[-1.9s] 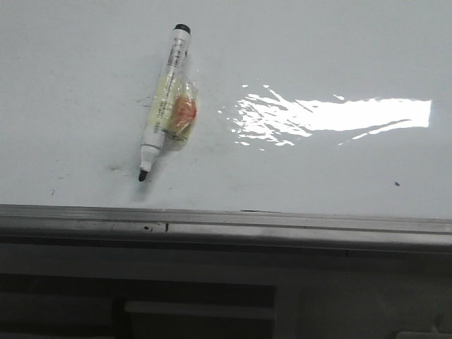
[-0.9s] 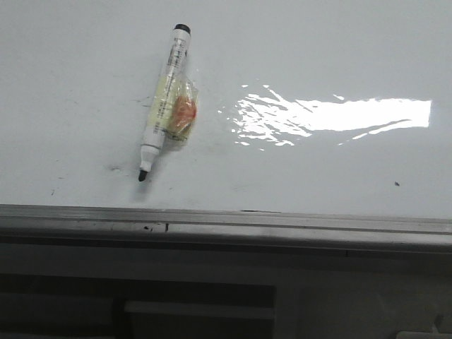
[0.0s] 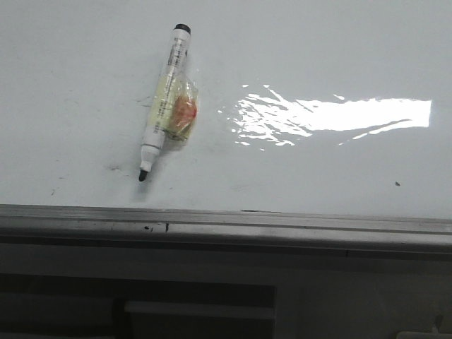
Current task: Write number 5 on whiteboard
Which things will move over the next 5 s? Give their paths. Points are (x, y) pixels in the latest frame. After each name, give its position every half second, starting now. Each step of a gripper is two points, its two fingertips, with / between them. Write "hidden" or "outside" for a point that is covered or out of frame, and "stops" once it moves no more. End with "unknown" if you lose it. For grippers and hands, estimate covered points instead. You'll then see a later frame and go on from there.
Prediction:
white marker with taped red magnet: (167, 103) (167, 103) (167, 103) (167, 103) (167, 103) (183, 101) (235, 132) (295, 149) (305, 130) (286, 110) (268, 89)
left gripper: outside outside outside outside (178, 141)/(139, 76) (195, 154)/(193, 102) (202, 212)/(202, 157) (221, 243)/(215, 183) (231, 223)/(220, 158) (228, 197)/(209, 121) (226, 171)/(198, 83)

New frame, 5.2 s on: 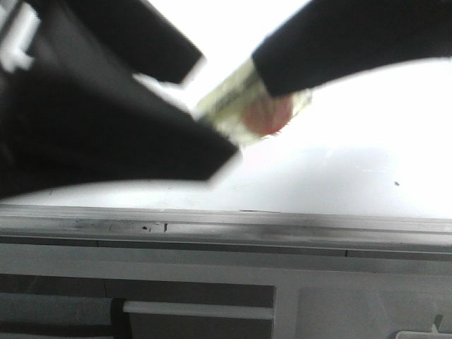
white marker with taped red magnet: (260, 81) (280, 50) (300, 19) hidden (346, 1) (334, 6) (327, 16) (324, 35) (323, 62) (328, 58) (333, 54)
right gripper: (263, 76)/(272, 48) (285, 47)/(290, 26) (306, 19)/(307, 4) outside outside outside (337, 13)/(336, 1) (329, 34)/(330, 15) (327, 60)/(331, 35) (334, 53)/(336, 30) (340, 47)/(342, 25)

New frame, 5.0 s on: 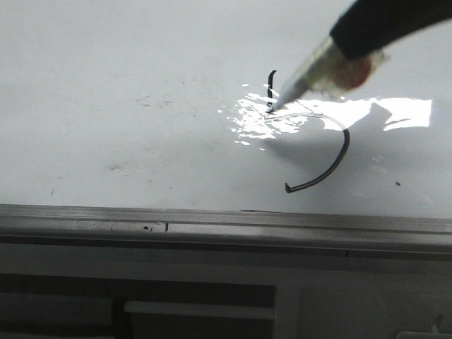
white marker with taped red magnet: (333, 54) (334, 36) (333, 31) (346, 20) (317, 5) (283, 23) (249, 50) (215, 76) (178, 46) (174, 67) (185, 87)
left gripper: outside outside outside outside outside outside outside (210, 136)/(194, 81) (195, 85)/(173, 50) (191, 101)/(187, 48) (205, 118)/(212, 57)
right gripper: (340, 47)/(342, 25) (341, 32)/(340, 11) (338, 27)/(337, 7) (367, 18)/(364, 1) outside outside outside (225, 83)/(218, 44) outside outside outside

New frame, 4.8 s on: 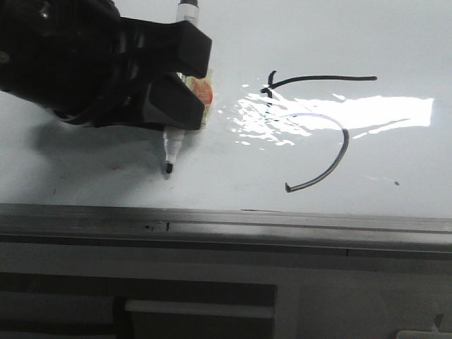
white marker with taped red magnet: (182, 85) (189, 89) (196, 100) (194, 102) stops
left gripper: (201, 117)/(208, 60) (210, 120)/(220, 53) (227, 114)/(228, 42) outside outside outside outside outside outside outside outside

